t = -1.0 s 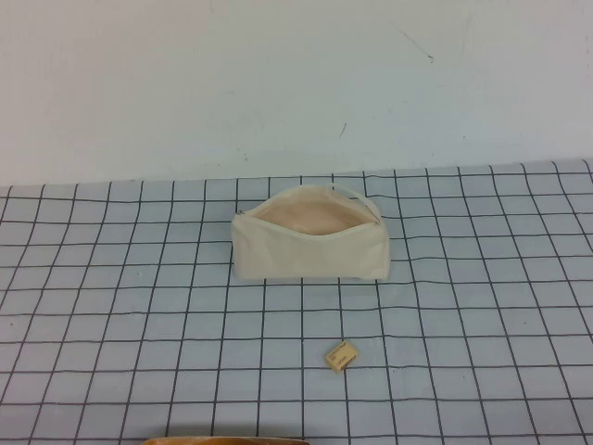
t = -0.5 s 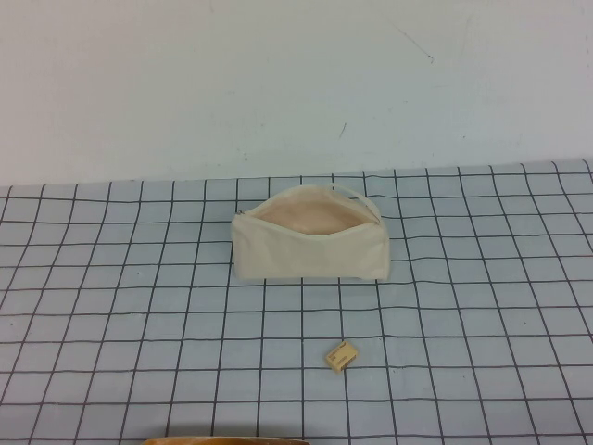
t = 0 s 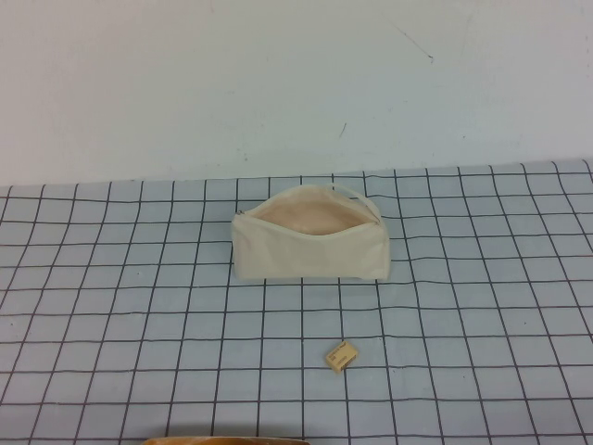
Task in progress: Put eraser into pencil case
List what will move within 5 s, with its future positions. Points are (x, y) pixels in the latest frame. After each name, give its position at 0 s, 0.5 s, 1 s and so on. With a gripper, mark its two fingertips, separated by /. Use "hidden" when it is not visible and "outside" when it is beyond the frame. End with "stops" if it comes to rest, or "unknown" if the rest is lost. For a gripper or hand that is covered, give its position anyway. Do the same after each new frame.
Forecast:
robot's right gripper: outside outside outside outside (448, 326)/(448, 326) (331, 360)/(343, 339) (320, 357)/(344, 324) (327, 372)/(350, 339) (335, 352)/(349, 332) (294, 195)/(311, 175) (300, 200)/(330, 180)

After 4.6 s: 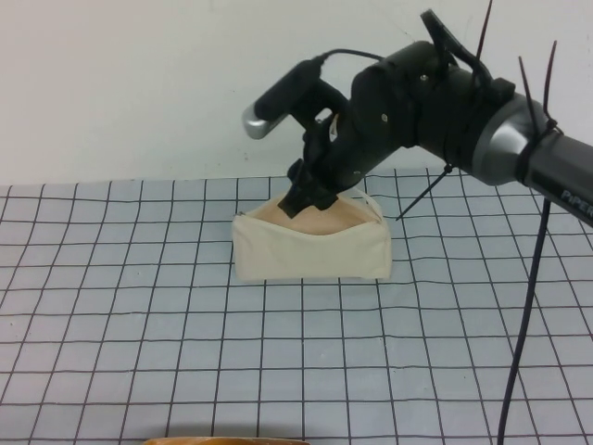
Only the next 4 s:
robot's right gripper: (303, 194)/(322, 176) (307, 183)/(329, 168) (374, 100)/(374, 99) (578, 272)/(578, 272) outside outside outside stops

